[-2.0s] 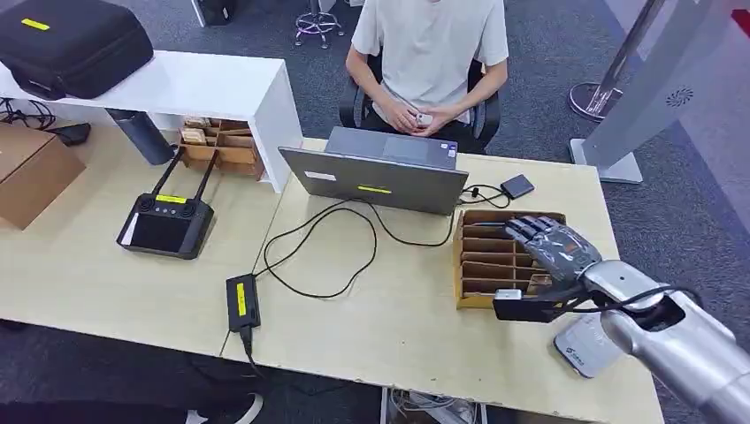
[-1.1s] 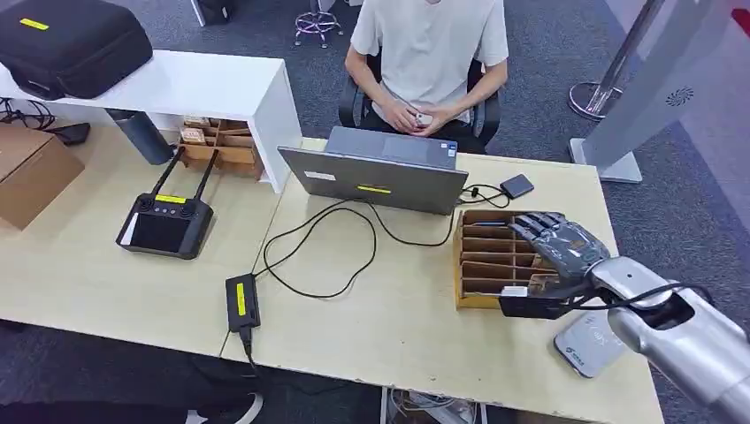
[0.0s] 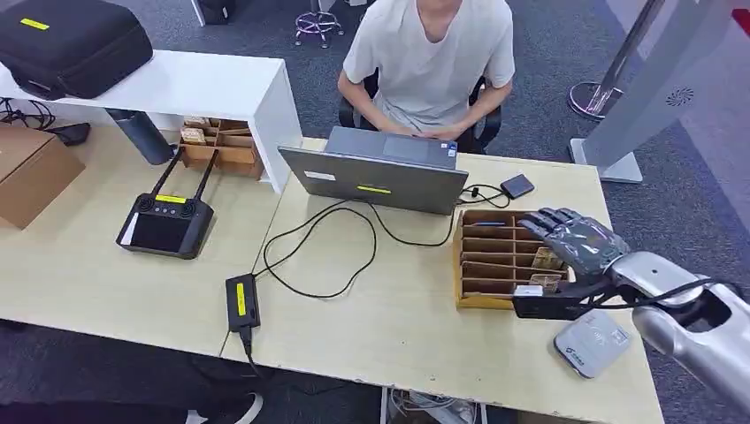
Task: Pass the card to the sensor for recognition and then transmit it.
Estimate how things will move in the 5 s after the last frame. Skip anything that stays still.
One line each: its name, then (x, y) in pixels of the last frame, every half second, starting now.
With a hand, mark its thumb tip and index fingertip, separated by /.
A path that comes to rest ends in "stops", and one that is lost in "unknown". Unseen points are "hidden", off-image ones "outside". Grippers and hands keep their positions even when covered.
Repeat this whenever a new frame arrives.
tan printed card: (544, 285) (544, 285) (544, 285) (547, 291) (550, 298) (554, 305) (552, 306) (549, 305) (546, 304) (529, 231) (510, 141)
brown compartment organizer: (512, 260) (512, 260) (512, 260) (515, 263) (518, 266) (521, 270) (522, 272) stops
tan printed card: (547, 259) (547, 259) (547, 259) (551, 264) (555, 269) (559, 275) hidden hidden hidden hidden (565, 279)
five-fingered robot hand: (554, 290)/(519, 221) (564, 295)/(532, 229) (574, 306)/(545, 239) (575, 309)/(550, 254) (574, 310)/(554, 270) (572, 311)/(558, 286) (569, 309)/(558, 289) (566, 307)/(557, 289) (563, 304)/(556, 288) (550, 232)/(544, 216) (535, 142)/(529, 126)
human hand on the right: (422, 132)/(424, 139) (422, 133)/(425, 140) (422, 134)/(425, 141) (422, 134)/(425, 141) (422, 134)/(425, 141) (422, 134)/(425, 141) (422, 134)/(425, 141) (422, 134)/(425, 141) (422, 134)/(425, 141) (461, 135)/(451, 146) (510, 137)/(482, 153)

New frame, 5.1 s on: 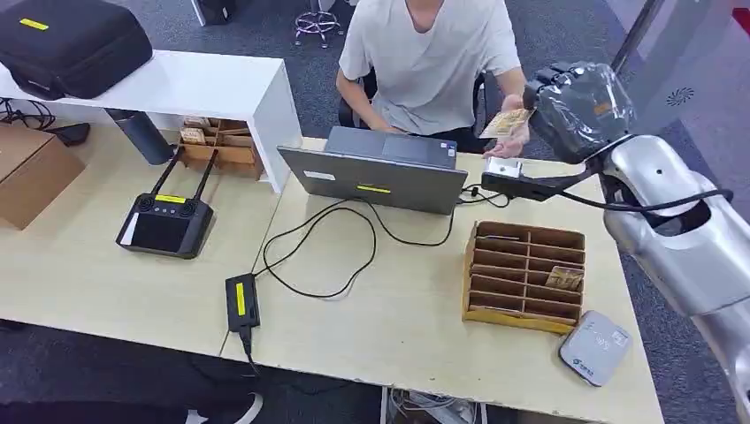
tan printed card: (506, 123) (479, 94) (443, 76) hidden hidden hidden hidden hidden hidden hidden hidden
five-fingered robot hand: (532, 124)/(526, 108) (496, 100)/(486, 80) (466, 93)/(444, 57) (471, 93)/(449, 52) outside outside outside outside outside outside outside
human hand on the right: (520, 137)/(489, 155) (478, 103)/(456, 107) (436, 75)/(423, 87) (427, 109)/(429, 121) (420, 125)/(429, 135) (416, 127)/(425, 136) (411, 130)/(422, 137) (415, 130)/(423, 138) stops

